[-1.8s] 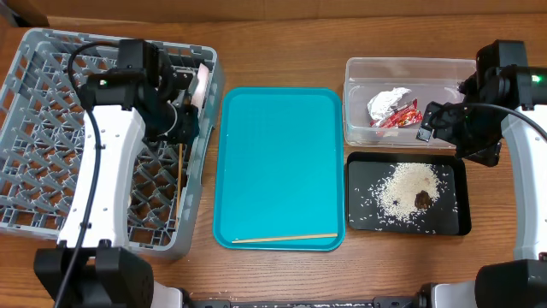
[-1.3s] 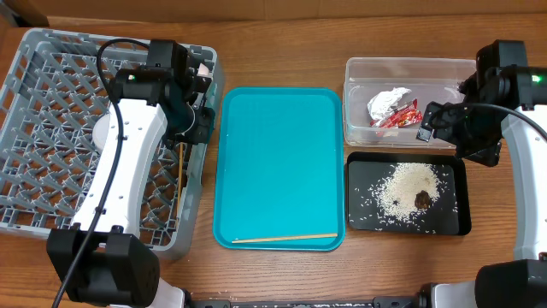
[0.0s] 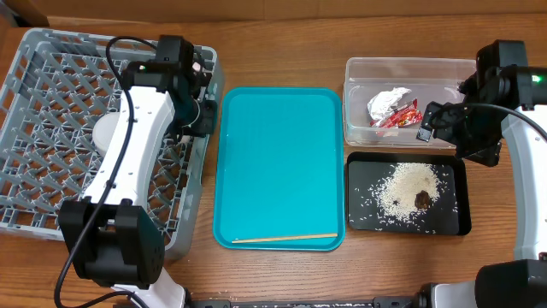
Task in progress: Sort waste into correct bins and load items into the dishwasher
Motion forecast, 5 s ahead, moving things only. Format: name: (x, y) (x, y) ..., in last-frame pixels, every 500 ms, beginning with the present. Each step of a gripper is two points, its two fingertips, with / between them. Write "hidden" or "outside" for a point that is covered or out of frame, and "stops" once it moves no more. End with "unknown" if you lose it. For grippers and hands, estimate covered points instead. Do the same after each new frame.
wooden chopstick: (285, 238) (285, 238) (285, 238) (285, 238) (285, 238) (281, 226) (282, 213) (227, 188) (166, 169) (171, 176) (174, 181)
robot's left gripper: (203, 128)/(207, 128) (245, 138)/(268, 148) (294, 202)/(313, 226) (288, 217)/(303, 237) (283, 223)/(298, 243) (287, 222)/(288, 224) (288, 204)/(288, 204) (228, 173)/(228, 173) (169, 154)/(169, 154) (174, 158)/(184, 159) (172, 168)/(176, 167)

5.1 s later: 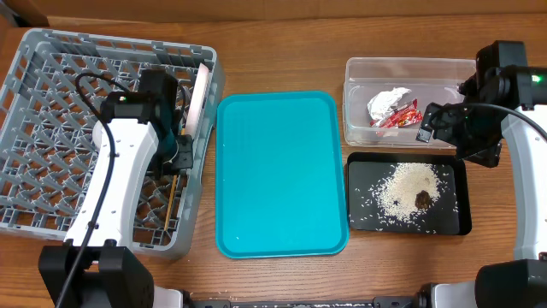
wooden chopstick: (174, 181) (174, 181) (175, 178) (178, 173) (181, 168) stops
robot's left gripper: (172, 172)/(172, 172) (159, 180)/(160, 180) (162, 177)/(162, 177) (164, 170)/(164, 170) (162, 170)/(163, 170) (143, 151)/(188, 139) (142, 185)/(189, 175) (138, 204)/(187, 197) (140, 209)/(189, 202) stops
robot's right gripper: (418, 139)/(463, 155) (418, 139)/(463, 155) (418, 139)/(463, 155) (418, 139)/(463, 155) (418, 139)/(463, 155) (406, 96)/(447, 109) (412, 118)/(455, 129) (422, 170)/(469, 179) (422, 175)/(470, 184) (442, 175)/(496, 181) (420, 165)/(469, 162)

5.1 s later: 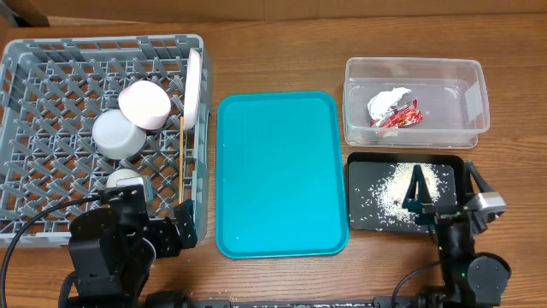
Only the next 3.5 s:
robot's left gripper: (140, 209)/(189, 202) (140, 209)/(189, 202) (140, 209)/(189, 202) (139, 205)/(188, 199) (159, 175)/(205, 178) (167, 178)/(211, 182) stops
robot's right gripper: (417, 166)/(465, 163) (403, 172)/(447, 172) stops

